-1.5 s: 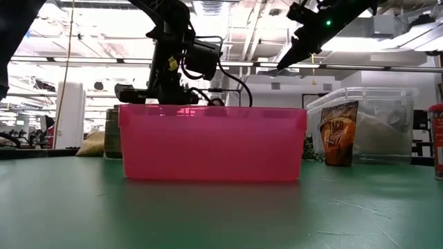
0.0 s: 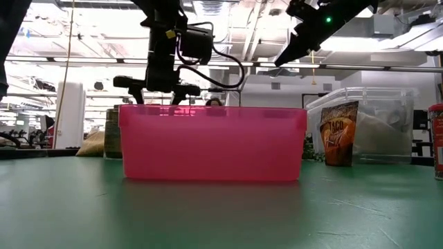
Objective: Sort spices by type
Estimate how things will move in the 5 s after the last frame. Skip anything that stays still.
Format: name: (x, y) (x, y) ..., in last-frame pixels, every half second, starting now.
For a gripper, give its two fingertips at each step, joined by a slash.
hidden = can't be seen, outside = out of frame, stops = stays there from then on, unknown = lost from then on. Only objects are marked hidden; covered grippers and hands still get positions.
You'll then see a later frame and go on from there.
robot's left gripper: (166, 124)/(143, 122) (163, 131)/(140, 130) (163, 133)/(141, 132) (164, 134)/(145, 134) (165, 118)/(148, 118) (188, 92)/(178, 95) (210, 92)/(212, 94) (213, 107)/(222, 105) (207, 118)/(219, 116) (207, 119)/(220, 117) (214, 111)/(226, 109)
robot's right gripper: (274, 63)/(277, 62) (274, 63)/(277, 62) (273, 62)/(277, 61) (273, 62)/(277, 61) (273, 62)/(277, 61) (273, 62)/(277, 61) (272, 61)/(276, 60) (272, 60)/(276, 60) (271, 57)/(274, 56) stops

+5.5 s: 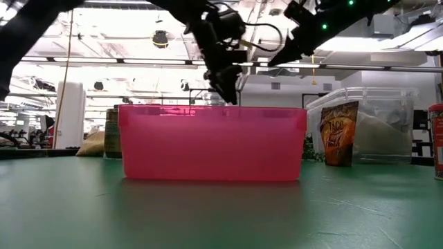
robot's left gripper: (228, 100)/(233, 102) (204, 77)/(211, 76) (182, 76)/(186, 74) (172, 81)/(175, 80) (172, 78)/(175, 78) (169, 81)/(172, 80) (168, 82)/(171, 81) (168, 82)/(171, 82) (168, 82)/(171, 82) (173, 75)/(174, 75) (170, 66)/(170, 64)
robot's right gripper: (267, 64)/(270, 63) (246, 69)/(251, 69) (233, 110)/(237, 107) (240, 130)/(241, 126) (232, 134)/(233, 130) (221, 119)/(222, 118) (230, 135)/(231, 132) (220, 137)/(220, 134) (232, 106)/(233, 107) (259, 98)/(267, 105) (262, 113)/(281, 113)

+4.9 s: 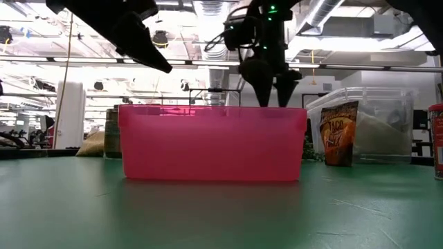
small red spice tin: hidden hidden hidden hidden hidden hidden (263, 108) (245, 99) hidden hidden hidden
robot's left gripper: (172, 69)/(172, 67) (163, 54)/(162, 50) (158, 58)/(155, 53) (155, 59)/(152, 54) (155, 59)/(152, 54) (155, 60)/(151, 56) (155, 60)/(154, 56) (164, 63)/(164, 61) (160, 65)/(160, 64) stops
robot's right gripper: (265, 112)/(284, 112) (257, 115)/(279, 114) (261, 130)/(284, 127) (264, 133)/(287, 129) (277, 146)/(292, 143) (288, 141)/(294, 139) (264, 100)/(270, 101) (241, 105)/(252, 108) (238, 125)/(250, 127) (233, 132)/(245, 135) (221, 130)/(239, 136)

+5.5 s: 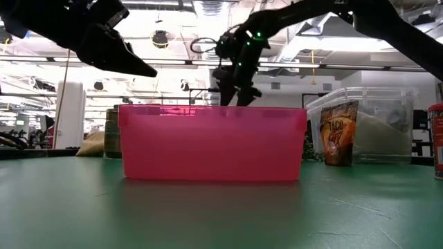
robot's left gripper: (158, 72)/(156, 72) (158, 71)/(156, 72) (158, 71)/(156, 72) (158, 70)/(156, 73) (157, 74)/(155, 76) (156, 75)/(153, 77) (155, 78)/(151, 81) (153, 81)/(149, 84) (153, 81)/(150, 84) (155, 77)/(152, 78) (154, 79)/(149, 80)
robot's right gripper: (220, 111)/(234, 117) (229, 123)/(243, 124) (230, 132)/(236, 130) (233, 132)/(230, 126) (232, 125)/(235, 124) (230, 125)/(235, 125) (229, 129)/(234, 127) (227, 141)/(235, 140) (229, 140)/(243, 142) (221, 138)/(237, 142) (215, 126)/(234, 133)

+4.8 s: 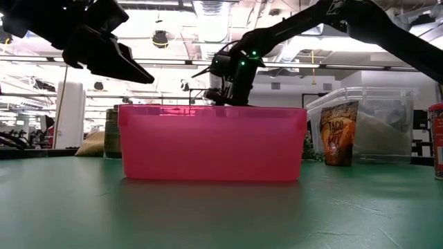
red spice tin with barcode: (440, 142) (440, 142) (440, 142) (440, 142) (440, 142) (440, 142) (440, 142) (440, 142) (437, 141) (402, 123) (317, 95)
robot's left gripper: (155, 78)/(150, 79) (154, 78)/(150, 80) (152, 79)/(147, 80) (135, 75)/(129, 73) (133, 75)/(126, 74) (132, 79)/(126, 78) (130, 82)/(128, 83) (130, 83)/(127, 84) (127, 88)/(123, 90) stops
robot's right gripper: (215, 130)/(233, 136) (212, 125)/(231, 132) (224, 110)/(239, 113) (233, 65)/(241, 67) (347, 59)/(328, 65) outside/(423, 77) outside outside outside/(431, 132) outside/(421, 118) (304, 79)/(309, 86)

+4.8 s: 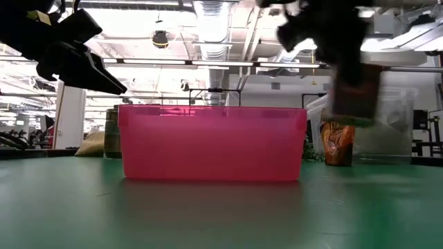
red spice tin with barcode: (354, 95) (261, 95) (249, 97) (248, 111) hidden hidden hidden hidden hidden hidden hidden
robot's left gripper: (127, 89)/(123, 91) (126, 90)/(122, 92) (132, 78)/(130, 79) (131, 79)/(130, 80) (131, 80)/(129, 82) (131, 81)/(128, 81) (131, 80)/(128, 79) (130, 82)/(125, 79) (130, 82)/(124, 80) (130, 81)/(124, 80) (129, 84)/(122, 84)
robot's right gripper: (358, 87)/(351, 92) (255, 89)/(268, 95) (243, 89)/(256, 97) (237, 108)/(250, 113) (235, 103)/(248, 108) (241, 108)/(255, 111) (242, 118)/(258, 121) (237, 116)/(253, 121) (242, 117)/(252, 117) (237, 115)/(237, 111) (238, 111)/(234, 105)

